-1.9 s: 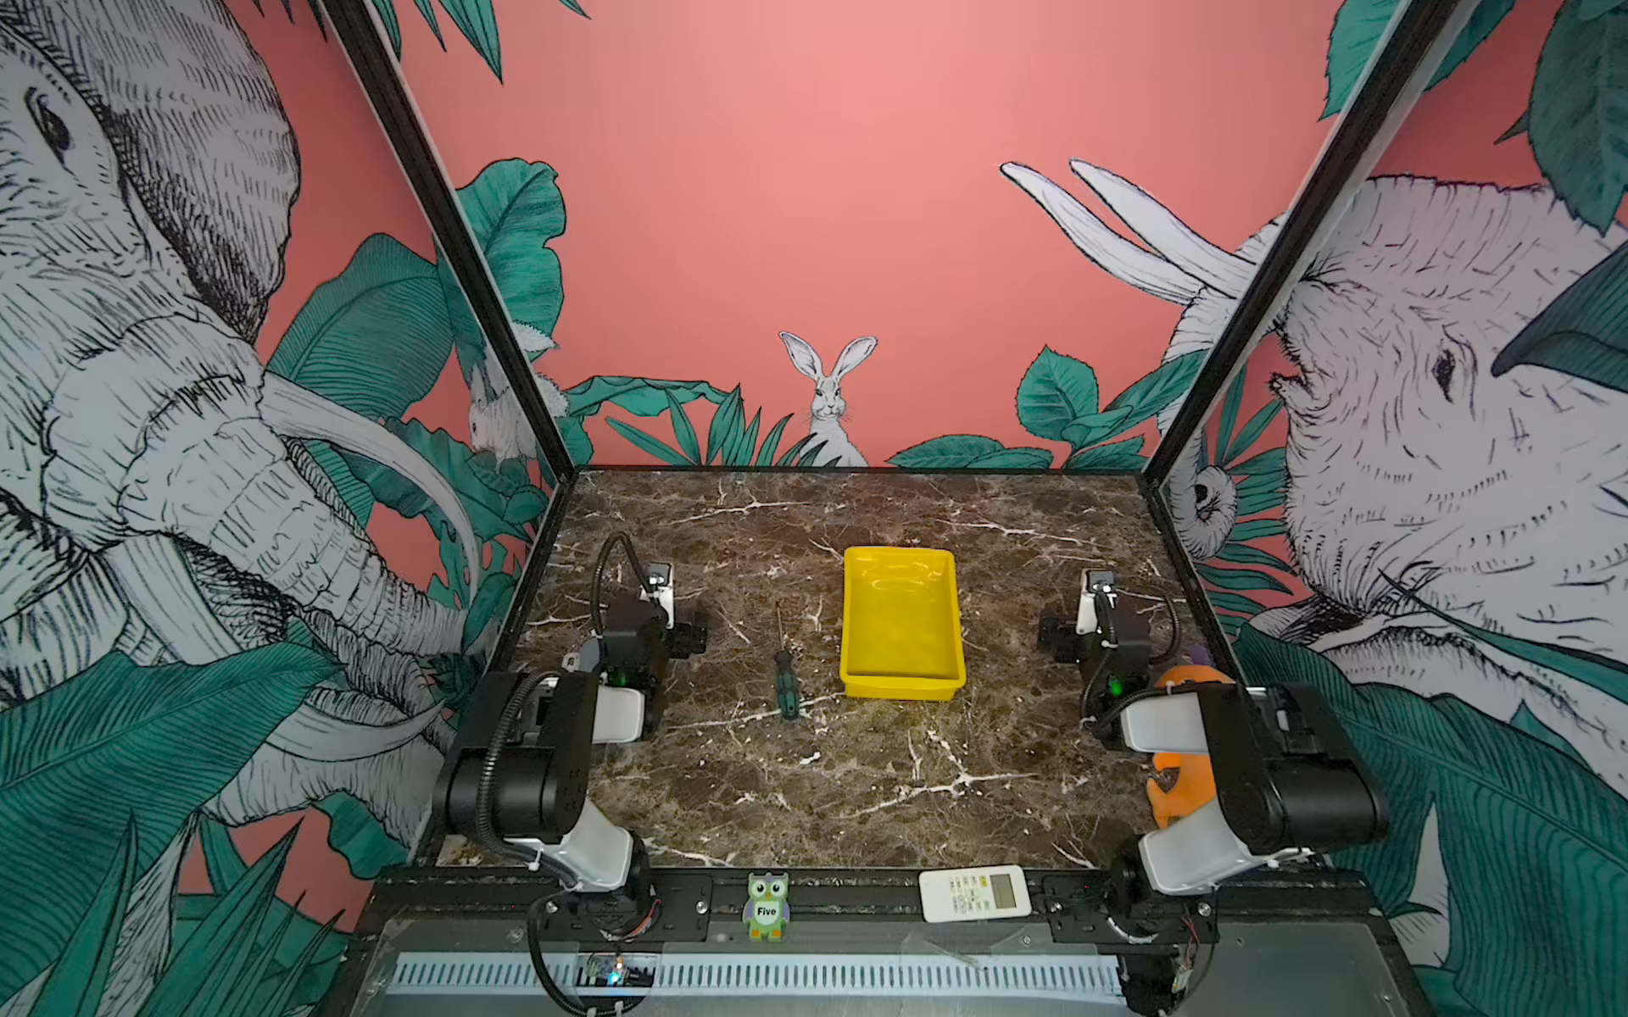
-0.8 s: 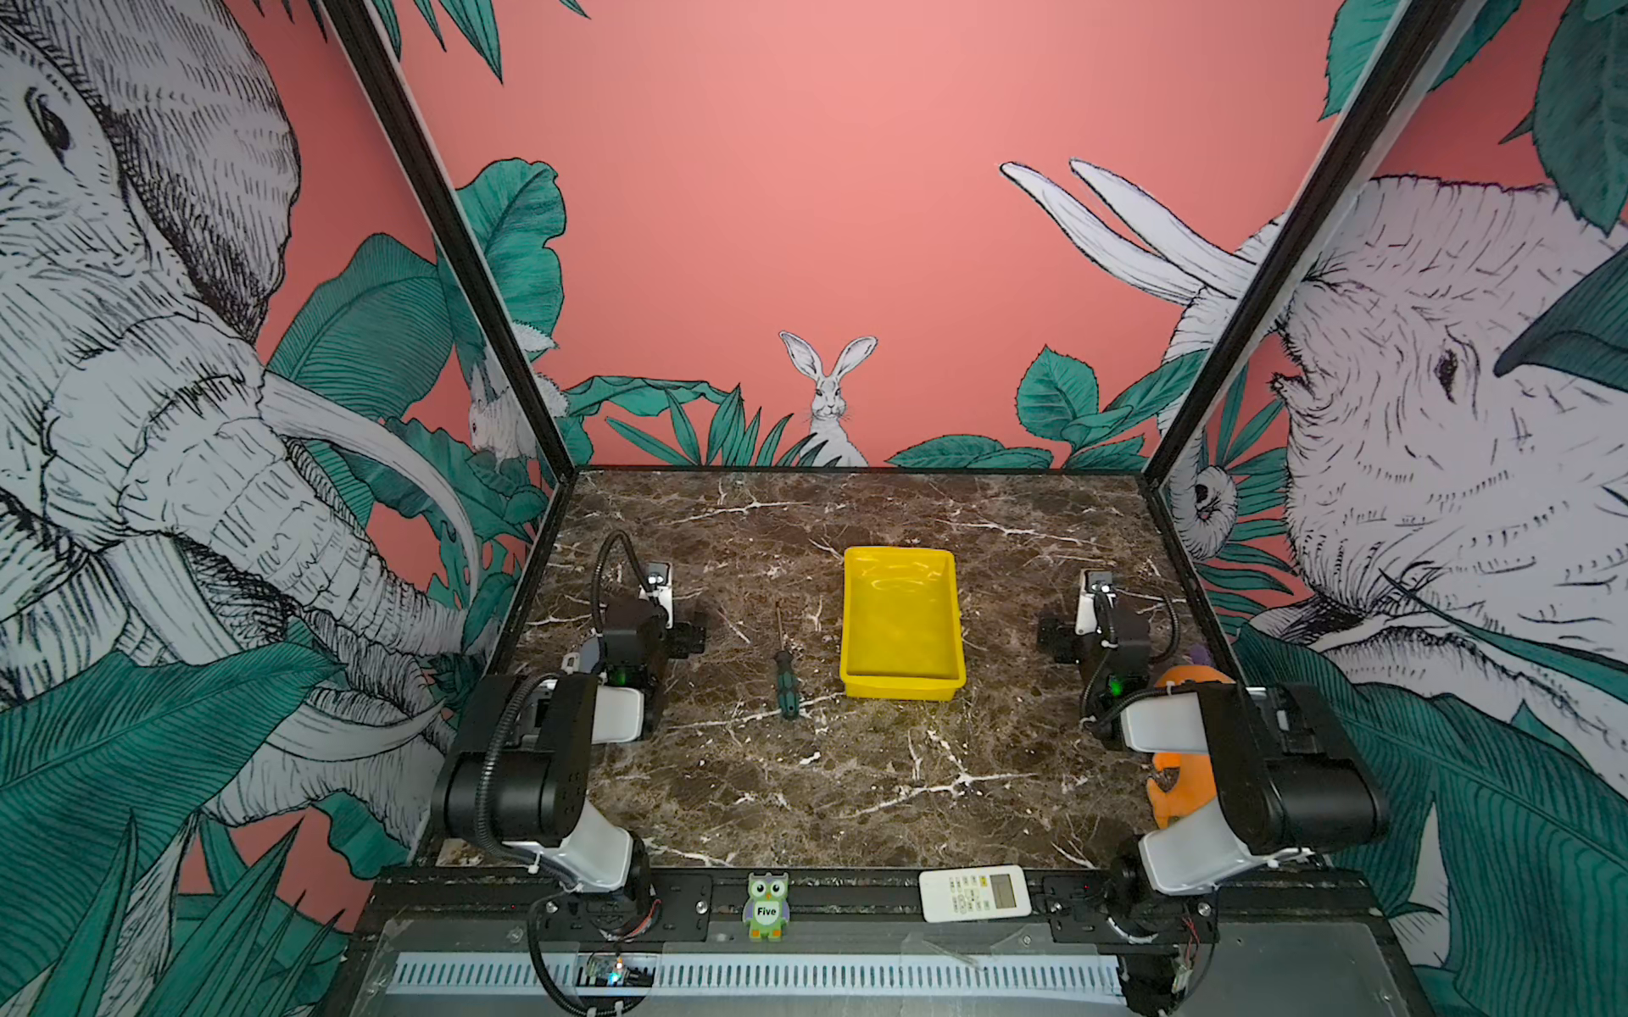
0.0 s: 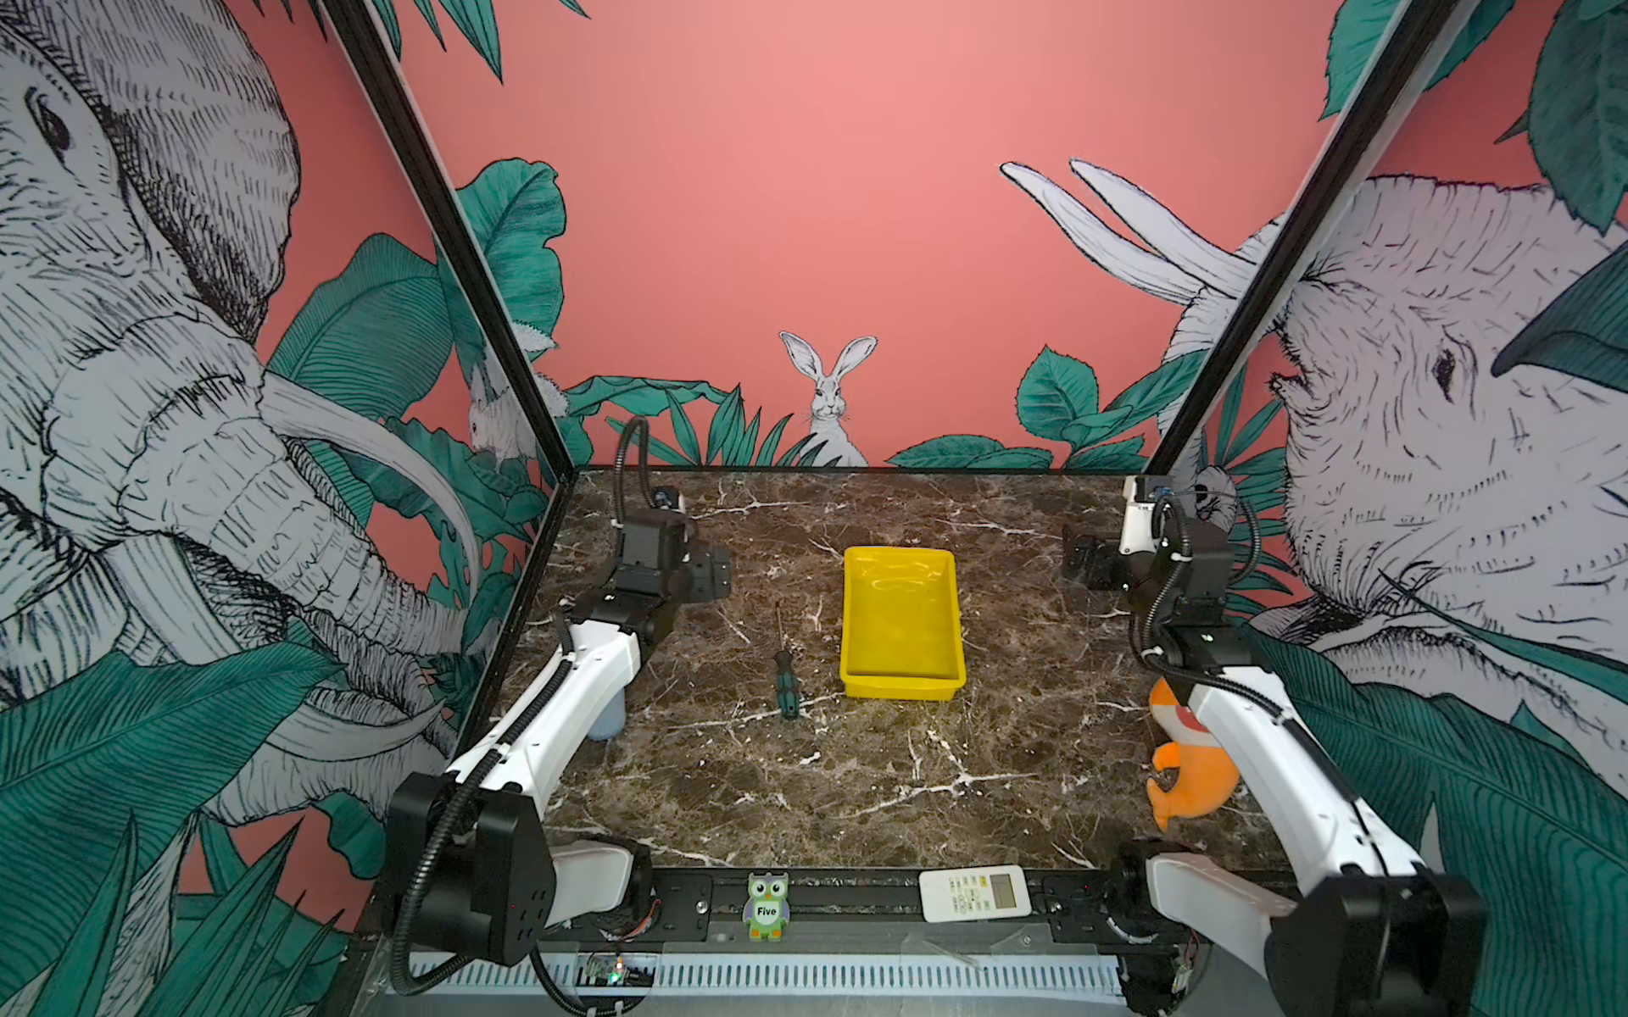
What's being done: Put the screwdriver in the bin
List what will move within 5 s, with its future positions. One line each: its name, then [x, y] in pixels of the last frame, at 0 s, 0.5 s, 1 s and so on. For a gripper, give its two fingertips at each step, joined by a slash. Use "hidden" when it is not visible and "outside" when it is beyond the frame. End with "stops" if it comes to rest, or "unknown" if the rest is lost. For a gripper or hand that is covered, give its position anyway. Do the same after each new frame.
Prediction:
green and black screwdriver: [786, 674] [786, 674] [786, 674] [786, 674] [786, 674] [786, 674] [786, 674] [784, 661] [784, 643] [791, 615] [868, 600]
left gripper: [710, 549]/[730, 552] [781, 641]/[822, 643] [775, 664]/[816, 667] [771, 678]/[812, 680] [771, 679]/[811, 681] [775, 679]/[805, 681] [778, 679]/[797, 681] [776, 666]/[791, 669] [776, 648]/[791, 651] [784, 618]/[799, 620] [860, 601]/[875, 608]
right gripper: [1066, 529]/[1076, 529] [1061, 605]/[1071, 605] [1059, 636]/[1069, 636] [1058, 658]/[1068, 658] stops

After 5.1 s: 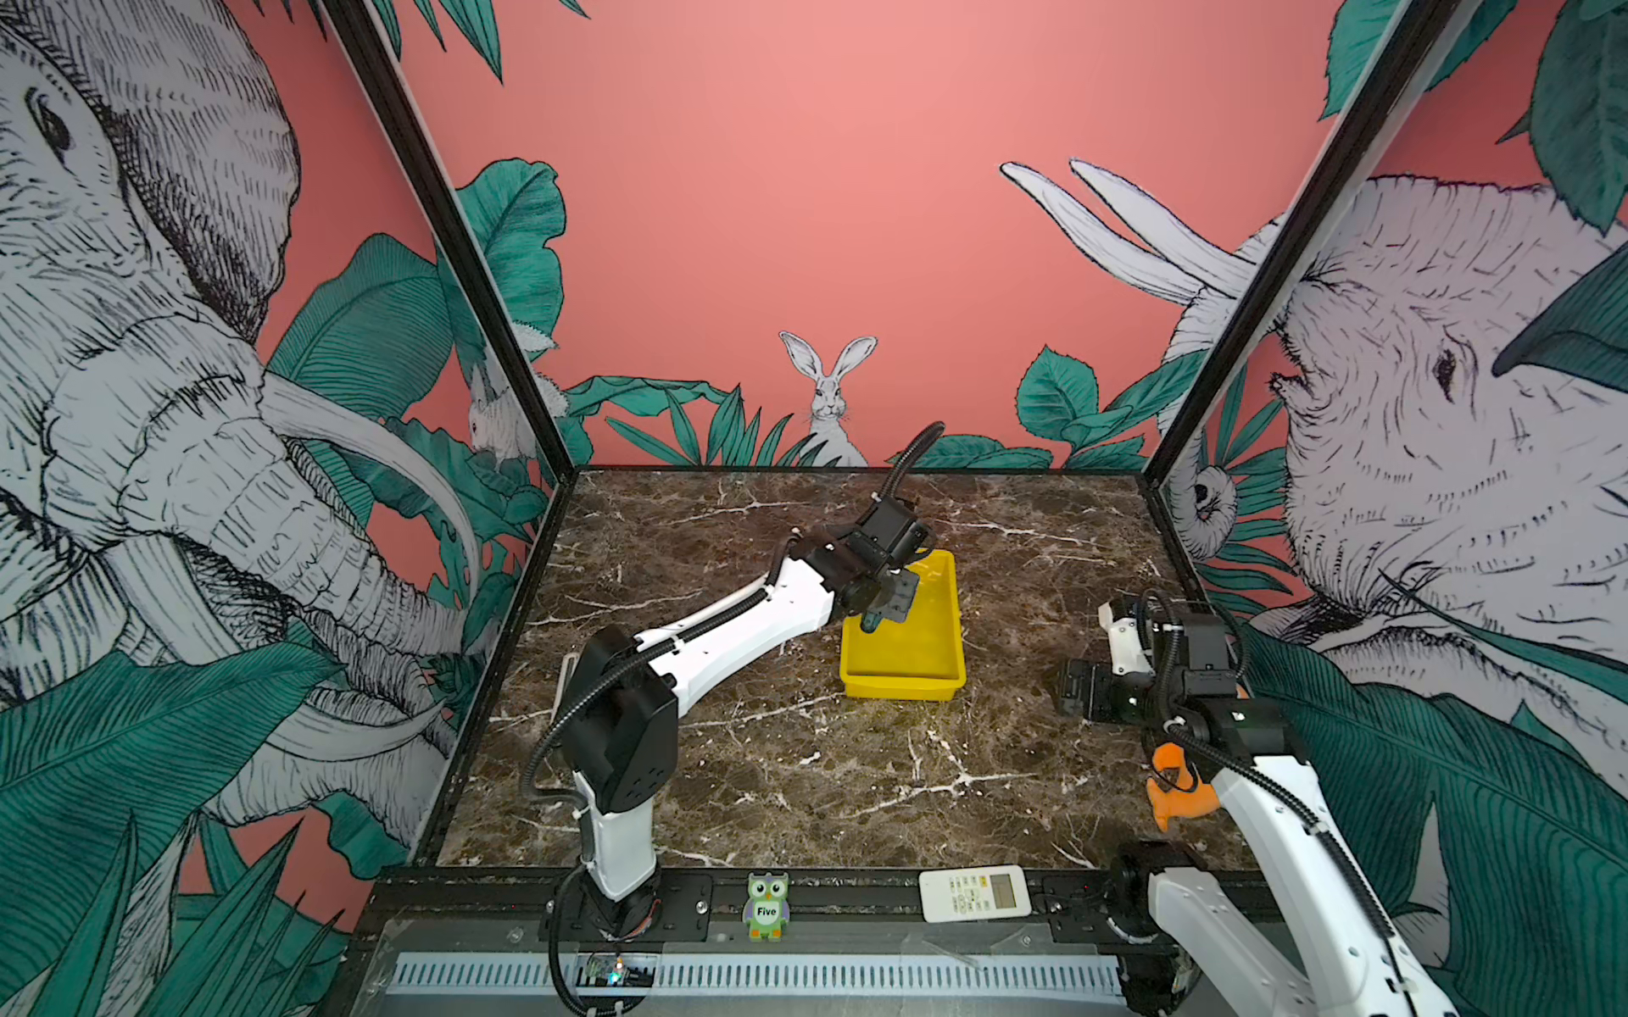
green and black screwdriver: [883, 597] [895, 625] [890, 641] stops
left gripper: [875, 597]/[890, 605] [888, 623]/[903, 631] [883, 638]/[898, 646] [886, 640]/[901, 647] [888, 641]/[903, 648] [888, 641]/[903, 648] [884, 637]/[909, 650] [891, 621]/[921, 639] [908, 584]/[941, 602] [827, 546]/[856, 558] [726, 573]/[740, 580]
right gripper: [1063, 669]/[1074, 669] [1063, 669]/[1074, 669] [1063, 669]/[1074, 669] [1063, 669]/[1074, 669] [1063, 669]/[1074, 669] [1063, 669]/[1074, 669] [1063, 669]/[1074, 669] [1063, 669]/[1074, 669] [1064, 666]/[1074, 666] [1070, 625]/[1080, 625] [1063, 618]/[1071, 618]

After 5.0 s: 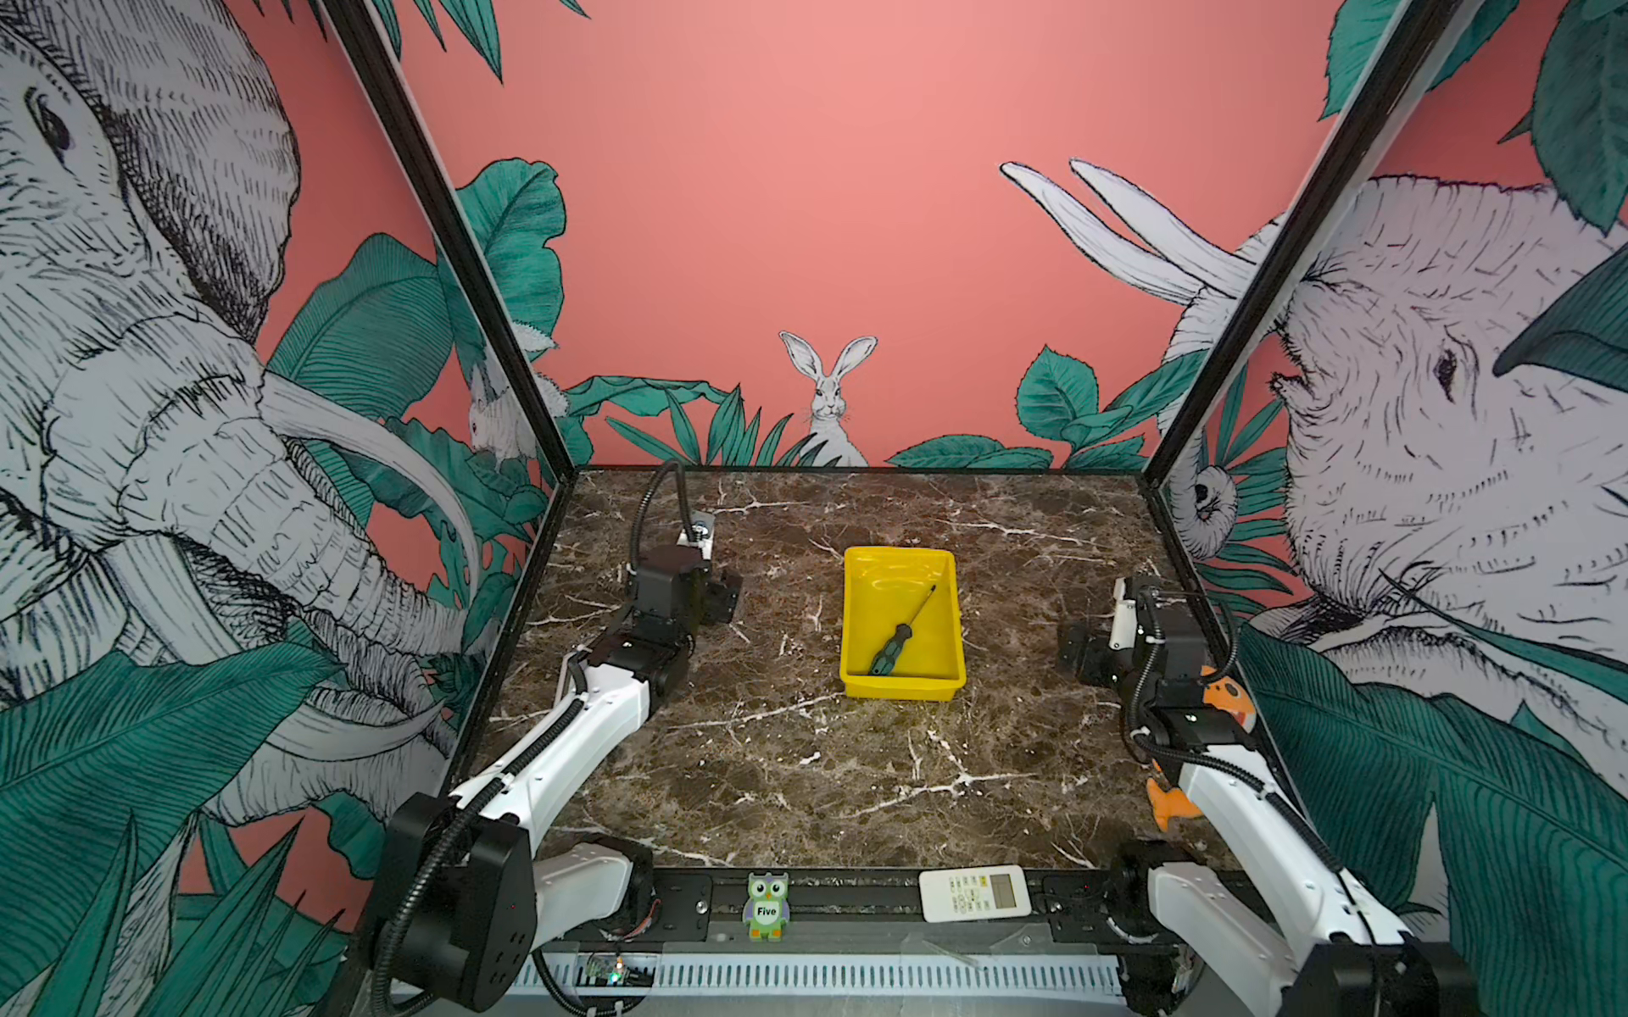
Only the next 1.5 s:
left gripper: [728, 570]/[743, 577] [701, 615]/[709, 615] stops

